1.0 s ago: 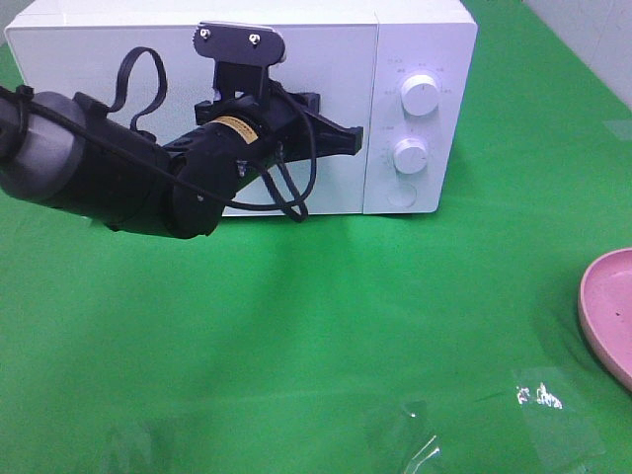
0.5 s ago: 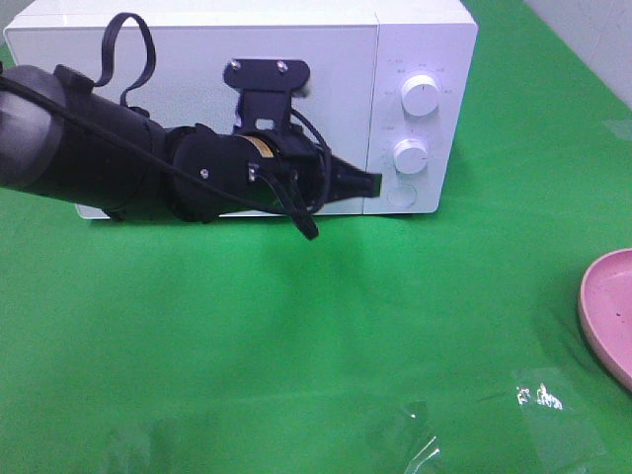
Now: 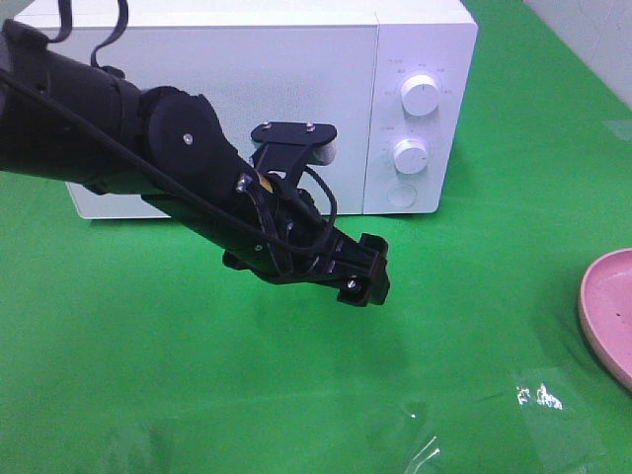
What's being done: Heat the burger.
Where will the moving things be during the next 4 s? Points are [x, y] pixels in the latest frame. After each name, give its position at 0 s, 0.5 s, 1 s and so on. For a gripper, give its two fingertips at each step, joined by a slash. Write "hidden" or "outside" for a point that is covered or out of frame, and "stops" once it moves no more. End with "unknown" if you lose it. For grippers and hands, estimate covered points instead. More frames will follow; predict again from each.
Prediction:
gripper: [381, 300]/[330, 280] [329, 342]/[263, 302] [163, 265]/[58, 237] outside outside outside outside outside outside

